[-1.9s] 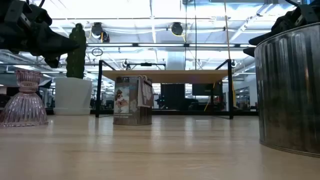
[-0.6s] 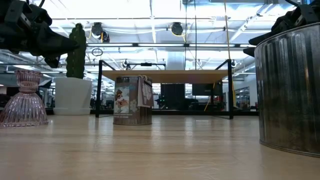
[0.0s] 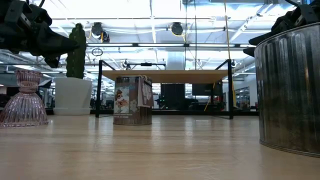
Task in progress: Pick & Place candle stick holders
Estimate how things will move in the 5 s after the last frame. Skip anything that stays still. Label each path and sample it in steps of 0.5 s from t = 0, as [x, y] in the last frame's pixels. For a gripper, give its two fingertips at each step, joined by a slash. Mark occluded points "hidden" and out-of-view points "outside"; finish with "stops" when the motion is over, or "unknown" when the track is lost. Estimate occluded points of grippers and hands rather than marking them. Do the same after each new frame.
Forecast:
robot's left gripper: [80, 46]/[80, 45] [80, 46]/[80, 45] [80, 46]/[80, 45] [81, 32]/[80, 31] [80, 23]/[80, 22] [80, 23]/[80, 22] [82, 26]/[81, 24] [84, 35]/[80, 21] [86, 15]/outside [69, 33]/[75, 17] [22, 64]/[37, 55]
robot's right gripper: [249, 59]/[246, 65] [249, 52]/[245, 60] [248, 51]/[245, 58] [248, 45]/[245, 54] stops

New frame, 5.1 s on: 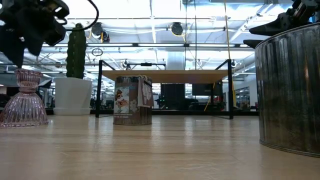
pink glass candlestick holder: [25, 99] [25, 99] [25, 99] [32, 94] [91, 32] [142, 0] [170, 4] [179, 10] [179, 11] [179, 13] [175, 15]
robot's left gripper: [18, 68]/[33, 60] [16, 85]/[30, 80] [20, 86]/[28, 83] [30, 83]/[30, 83] [85, 12]/[85, 12] outside outside outside [164, 1]/[164, 1] [163, 3]/[163, 3] [162, 6]/[162, 6]
robot's right gripper: [248, 46]/[245, 54] [248, 46]/[245, 54] [248, 45]/[245, 54] [248, 45]/[245, 54] [248, 21]/[243, 30] outside/[213, 1] outside outside/[178, 5] outside/[167, 9] [162, 9]/[163, 17] [160, 3]/[161, 11]

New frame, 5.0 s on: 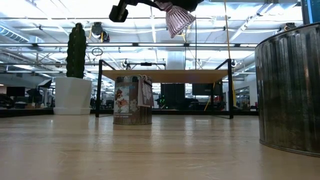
pink glass candlestick holder: [175, 15] [178, 12] [178, 12] [180, 15] [180, 21] [179, 27] [185, 42] [193, 59] [198, 62] stops
robot's left gripper: [162, 6]/[162, 6] [164, 2]/[164, 2] [163, 3]/outside [159, 0]/outside outside outside outside outside outside stops
robot's right gripper: [160, 3]/[161, 11] [160, 4]/[161, 9] [160, 4]/[161, 9] [161, 7]/[162, 11] [165, 12]/[167, 15] [166, 20]/[169, 23] [175, 39]/[179, 41] [187, 54]/[191, 56] [191, 57]/[195, 59] [190, 60]/[195, 61] [190, 61]/[195, 62]

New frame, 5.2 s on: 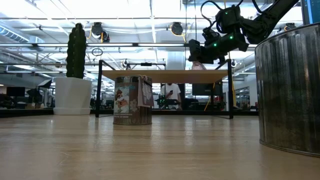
pink glass candlestick holder: [198, 64] [196, 61] [193, 62] [191, 64] [190, 66] [190, 66] stops
robot's right gripper: [190, 60]/[195, 62] [188, 56]/[193, 59] [186, 56]/[190, 59] [185, 58]/[190, 61] [185, 61]/[190, 63] [184, 60]/[190, 63] [181, 58]/[189, 62] [182, 50]/[190, 54] [189, 26]/[196, 31] [215, 13]/[216, 24] [264, 5]/[253, 30]

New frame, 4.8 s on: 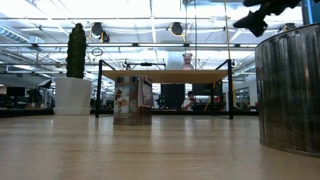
pink glass candlestick holder: hidden hidden hidden hidden hidden hidden hidden hidden [245, 46] [208, 21] [202, 40]
robot's right gripper: [243, 7]/[235, 26] [291, 5]/[277, 34] [307, 44]/[300, 65] [303, 69]/[299, 82] [291, 77]/[288, 87] [294, 79]/[291, 87] [300, 93]/[298, 101] [288, 87]/[288, 89] [247, 35]/[246, 37] [215, 14]/[215, 15] [207, 34]/[207, 34]

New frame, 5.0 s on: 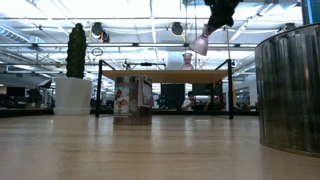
pink glass candlestick holder: [202, 40] [204, 58] [207, 62] [207, 63] [207, 64] [208, 64] [209, 64] [207, 65] stops
robot's right gripper: [207, 34]/[207, 34] [207, 51]/[207, 51] [210, 56]/[210, 56] [210, 53]/[210, 53] [209, 58]/[210, 59] [210, 58]/[211, 59] [208, 58]/[210, 59] [206, 57]/[208, 59] [204, 57]/[206, 58] [204, 57]/[206, 58] [204, 51]/[206, 52]

